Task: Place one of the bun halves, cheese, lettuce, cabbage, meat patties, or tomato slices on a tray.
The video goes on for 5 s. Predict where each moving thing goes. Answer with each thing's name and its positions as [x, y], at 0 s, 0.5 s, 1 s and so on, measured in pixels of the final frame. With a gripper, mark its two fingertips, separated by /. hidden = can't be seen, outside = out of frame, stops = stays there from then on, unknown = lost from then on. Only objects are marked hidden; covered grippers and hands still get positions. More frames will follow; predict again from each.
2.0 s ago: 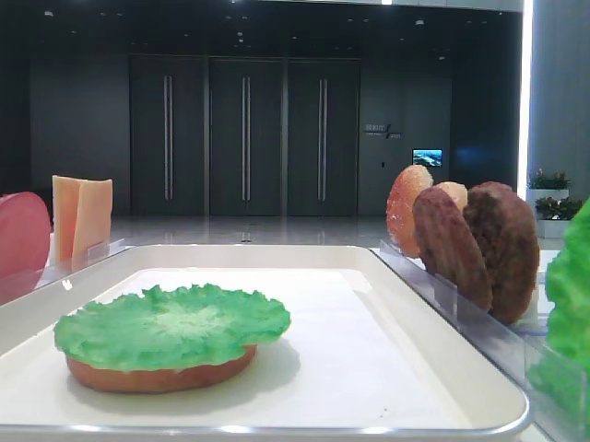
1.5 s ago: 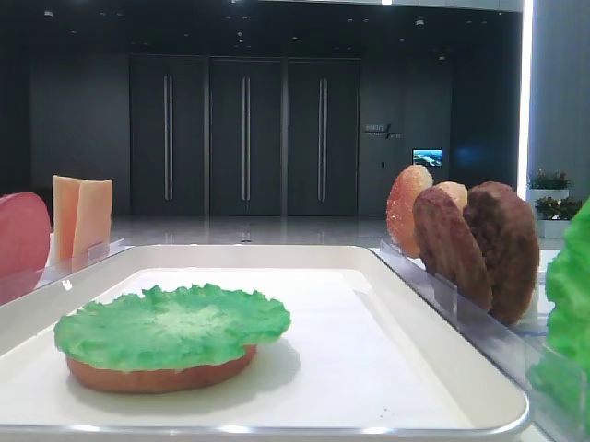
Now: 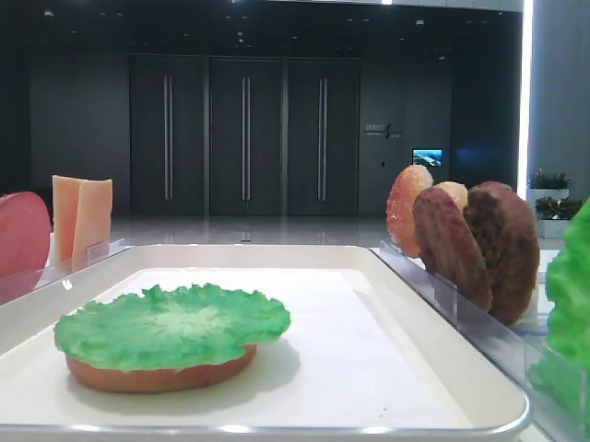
red tomato slice: [15, 247] [15, 247] [15, 247] [15, 247] [15, 247] [15, 247] [15, 247] [16, 246] [21, 235] [25, 199] [30, 163]
black robot gripper: outside outside outside [53, 163]/[0, 163] [62, 174]/[0, 174] [77, 209]/[0, 209] [77, 231]/[0, 231] [51, 237]/[1, 236] [30, 224]/[7, 223] [35, 180]/[11, 180] [40, 136]/[15, 136]

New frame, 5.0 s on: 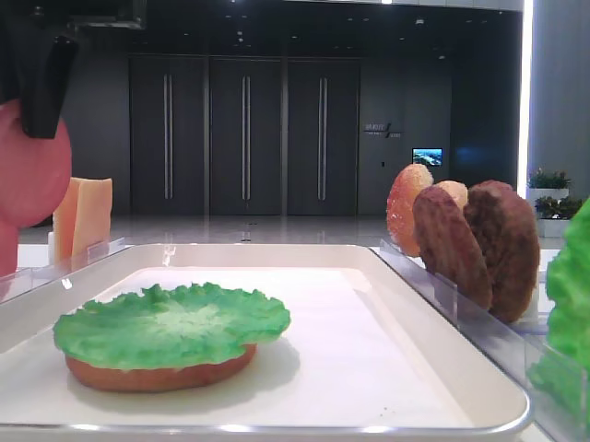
red tomato slice: [30, 163] [28, 102] [155, 119] [213, 137] [188, 158] [181, 190] [174, 221] [174, 236] [176, 247] [178, 257] [172, 275]
black robot gripper: [40, 136]/[15, 136] [22, 62]/[5, 65] [148, 80]/[125, 89] [204, 100]/[178, 113] [174, 123]/[153, 140] [167, 153]/[144, 172] [160, 183]/[135, 203] [160, 198]/[135, 218] [162, 209]/[136, 229] [164, 221]/[138, 240] [157, 215]/[115, 246]

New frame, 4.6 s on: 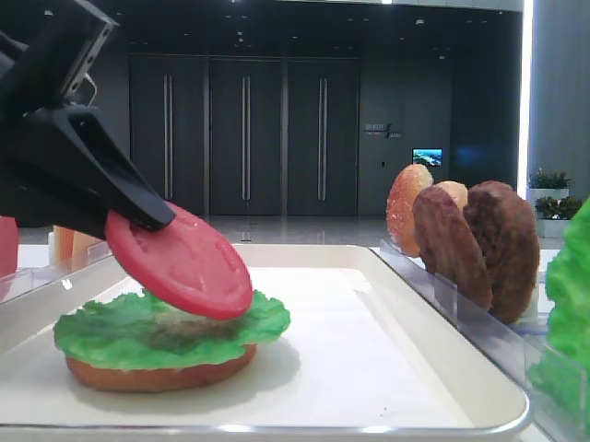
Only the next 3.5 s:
red tomato slice: [179, 260] [170, 279] [161, 298] [154, 314] stops
black robot gripper: [164, 223]/[138, 242] [155, 213]/[109, 247] [146, 202]/[79, 253] [124, 166]/[42, 227] [79, 82]/[0, 136] outside outside outside

